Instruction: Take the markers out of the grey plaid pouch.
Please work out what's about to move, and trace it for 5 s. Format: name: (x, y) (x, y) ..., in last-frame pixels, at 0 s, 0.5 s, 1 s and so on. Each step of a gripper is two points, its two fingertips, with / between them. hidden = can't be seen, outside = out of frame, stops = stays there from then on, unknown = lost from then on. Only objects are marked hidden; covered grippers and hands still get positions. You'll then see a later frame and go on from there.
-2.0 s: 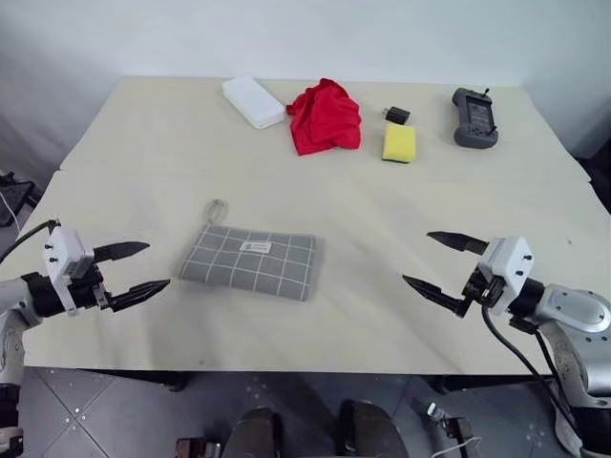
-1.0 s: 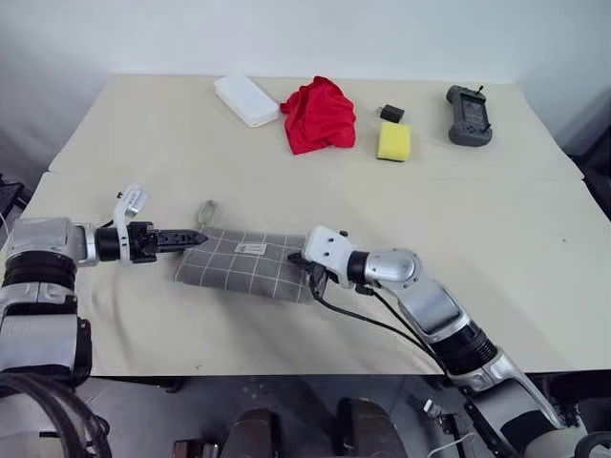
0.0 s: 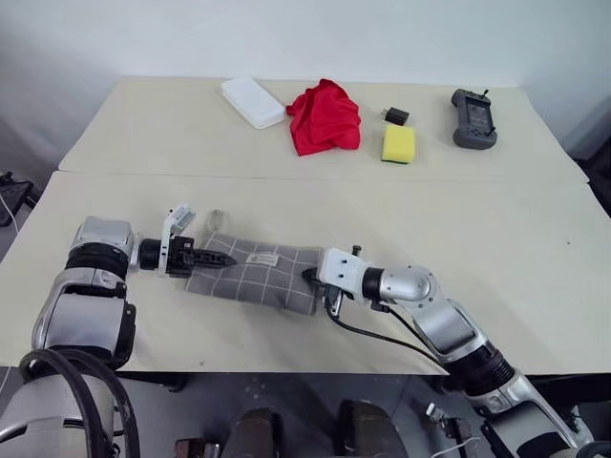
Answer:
grey plaid pouch: (255, 272) (264, 219) (339, 181) (331, 193) (322, 204) (325, 207) (325, 207) (323, 207) (327, 213) (322, 221) (339, 202)
left gripper: (233, 264)/(237, 261) (239, 217)/(242, 214) (318, 178)/(321, 182) (310, 196)/(312, 199) (308, 208)/(310, 211) (312, 210)/(314, 213) (311, 214)/(313, 217) (313, 211)/(315, 214) (304, 221)/(306, 224) (295, 231)/(297, 235) (309, 207)/(312, 210)
right gripper: (303, 272)/(302, 275) (348, 247)/(338, 268) (395, 176)/(372, 205) (366, 190)/(345, 208) (352, 195)/(333, 205) (315, 220)/(312, 223) (308, 224)/(307, 226) (340, 198)/(339, 201) (419, 184)/(418, 187) (432, 194)/(426, 198) (463, 173)/(450, 193)

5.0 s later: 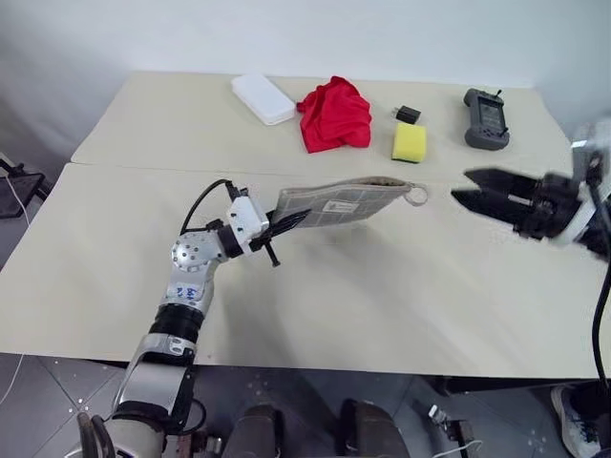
grey plaid pouch: (339, 202) (368, 226) (366, 233) (363, 239) (355, 241) (351, 238) (350, 233) (350, 230) (361, 247) (366, 256) (371, 256)
red-capped black marker: hidden hidden hidden hidden hidden hidden hidden (376, 235) (455, 213) (524, 253) (517, 285)
left gripper: (309, 207)/(312, 210) (340, 230)/(343, 233) (343, 238)/(346, 241) (344, 243)/(346, 247) (332, 248)/(334, 256) (324, 243)/(327, 257) (324, 237)/(327, 249) (328, 236)/(331, 239) (332, 248)/(335, 250) (333, 254)/(336, 257) (336, 252)/(339, 255)
right gripper: (463, 173)/(450, 193) (392, 198)/(390, 201) (376, 221)/(373, 225) (357, 238)/(355, 242) (339, 246)/(337, 254) (334, 243)/(333, 255) (341, 237)/(340, 246) (367, 224)/(364, 235) (445, 205)/(443, 211) (511, 243)/(508, 248) (504, 270)/(500, 276)

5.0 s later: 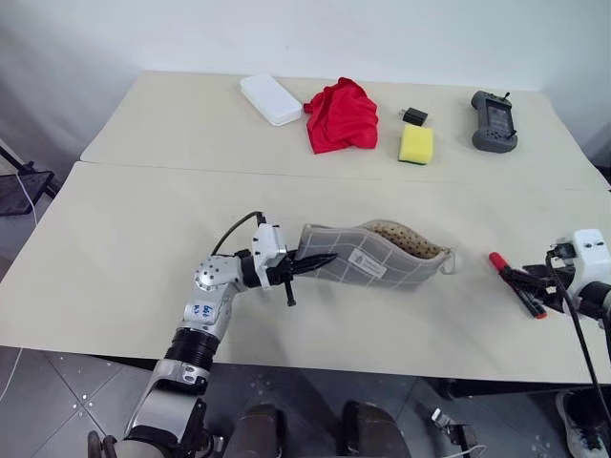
grey plaid pouch: (371, 256) (359, 219) (361, 232) (367, 244) (348, 236) (344, 235) (336, 235) (340, 230) (348, 229) (334, 240) (334, 243)
red-capped black marker: (517, 285) (519, 287) (518, 284) (516, 282) hidden hidden hidden hidden (505, 282) hidden hidden
left gripper: (336, 252)/(339, 255) (327, 225)/(329, 228) (332, 238)/(335, 241) (342, 251)/(345, 255) (335, 253)/(338, 259) (335, 255)/(339, 263) (326, 253)/(329, 260) (319, 245)/(322, 249) (321, 244)/(324, 248) (320, 260)/(323, 263) (316, 263)/(319, 269)
right gripper: (504, 270)/(500, 276) (542, 216)/(526, 233) (459, 233)/(453, 243) (376, 245)/(373, 254) (348, 240)/(345, 251) (339, 242)/(341, 256) (325, 243)/(328, 257) (332, 232)/(332, 239) (344, 230)/(342, 237) (323, 246)/(324, 255) (319, 249)/(321, 261)

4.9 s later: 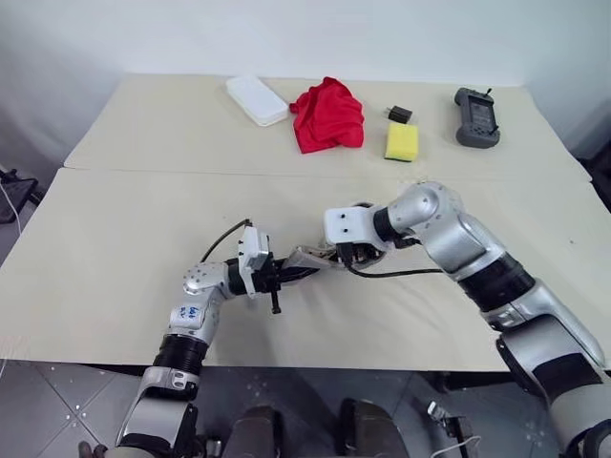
grey plaid pouch: (335, 243) (332, 241) (334, 238) (344, 236) (353, 235) (347, 253) (346, 265) (344, 264) (359, 237) (351, 233) (346, 228)
left gripper: (318, 264)/(321, 269) (310, 261)/(313, 267) (313, 253)/(315, 259) (320, 254)/(323, 258) (325, 261)/(328, 266) (327, 262)/(330, 266) (330, 265)/(333, 268) (330, 263)/(333, 266) (349, 232)/(352, 234) (340, 227)/(343, 230) (332, 225)/(334, 227)
right gripper: (320, 250)/(322, 261) (316, 248)/(318, 259) (321, 242)/(323, 251) (330, 239)/(331, 247) (339, 239)/(341, 250) (336, 252)/(337, 260) (340, 260)/(341, 268) (342, 259)/(344, 266) (358, 237)/(360, 247) (350, 232)/(353, 243) (342, 222)/(345, 232)

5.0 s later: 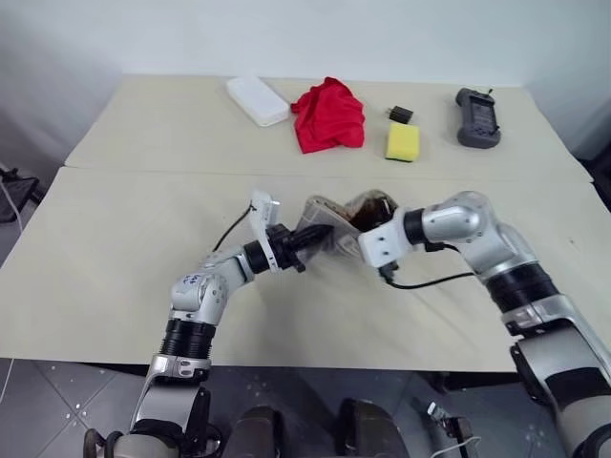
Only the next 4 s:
grey plaid pouch: (346, 227) (336, 212) (337, 231) (332, 235) (322, 228) (295, 229) (236, 237) (208, 239) (206, 240)
red-capped black marker: hidden hidden hidden (509, 281) (503, 283) (475, 294) (421, 313) (377, 328) (358, 335)
green highlighter: hidden hidden hidden (381, 174) (454, 219) (521, 266) (510, 271) (505, 272) (505, 271)
left gripper: (331, 224)/(334, 227) (321, 206)/(324, 209) (316, 227)/(319, 230) (306, 239)/(309, 242) (293, 234)/(296, 237) (267, 231)/(270, 234) (207, 244)/(210, 244) (148, 263)/(162, 286) (155, 267)/(173, 311)
right gripper: (342, 221)/(345, 231) (330, 204)/(332, 214) (338, 219)/(336, 223) (367, 180)/(363, 184) (446, 206)/(442, 211) (513, 248)/(501, 255) (466, 235)/(449, 265) (441, 243)/(428, 290) (453, 260)/(442, 310)

